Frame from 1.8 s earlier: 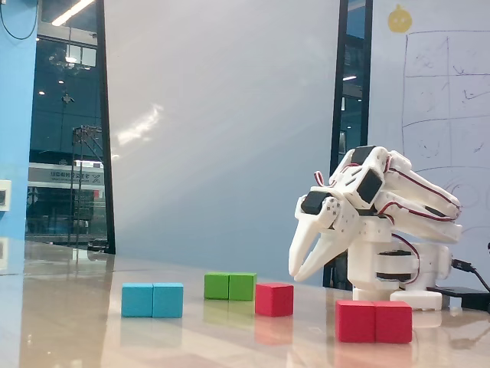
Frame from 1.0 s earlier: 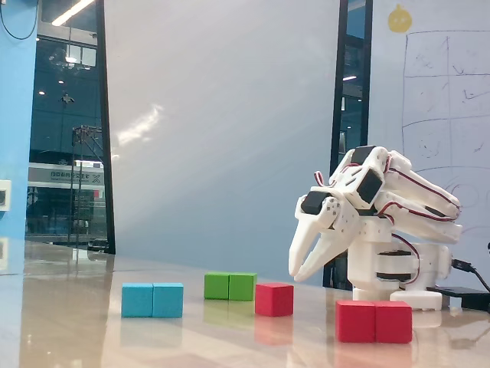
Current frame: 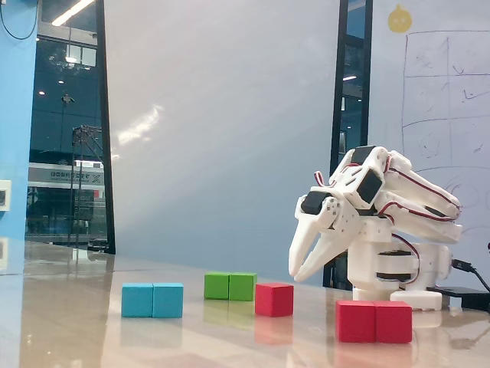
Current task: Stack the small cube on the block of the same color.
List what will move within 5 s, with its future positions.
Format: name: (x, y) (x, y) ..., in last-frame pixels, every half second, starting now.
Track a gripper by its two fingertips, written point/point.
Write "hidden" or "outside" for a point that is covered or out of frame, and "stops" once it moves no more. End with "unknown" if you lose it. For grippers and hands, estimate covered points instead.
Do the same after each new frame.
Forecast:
gripper: (297, 278)/(297, 278) (297, 279)/(297, 279) (294, 253)/(294, 253) (251, 188)/(251, 188) (273, 222)/(273, 222) (291, 248)/(281, 247) (291, 251)/(270, 250) (293, 255)/(271, 254) (292, 267)/(255, 266) (289, 282)/(247, 285) (295, 300)/(255, 307)

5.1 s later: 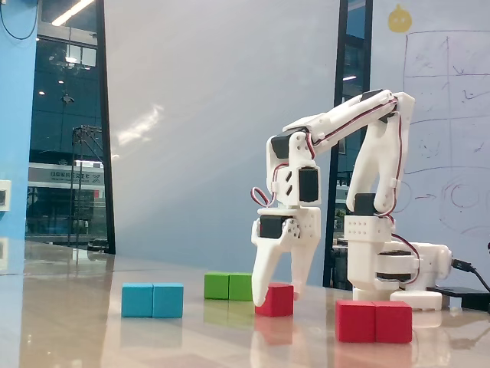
small red cube: (274, 299) (276, 300) (277, 299) (272, 294) (238, 251) (308, 184) (374, 223) (381, 258) (382, 275) (374, 279) (363, 280)
gripper: (295, 301)/(259, 307) (293, 304)/(273, 307) (291, 303)/(272, 305) (291, 303)/(272, 305) (248, 260)/(229, 253) (312, 199)/(304, 184) (377, 234)/(379, 227) (385, 269)/(389, 270) (385, 284)/(388, 286) (368, 284)/(369, 286) (368, 284)/(369, 286)

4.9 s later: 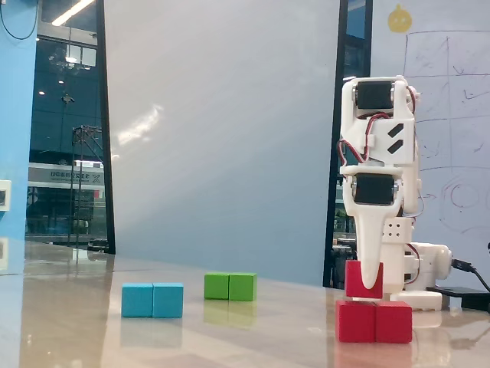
gripper: (368, 284)/(369, 286) (368, 284)/(368, 286) (362, 284)/(361, 286) (315, 280)/(307, 282) (223, 246)/(210, 240) (258, 243)/(255, 241) (271, 262)/(271, 262) (290, 281)/(290, 281) (298, 277)/(298, 277) stops

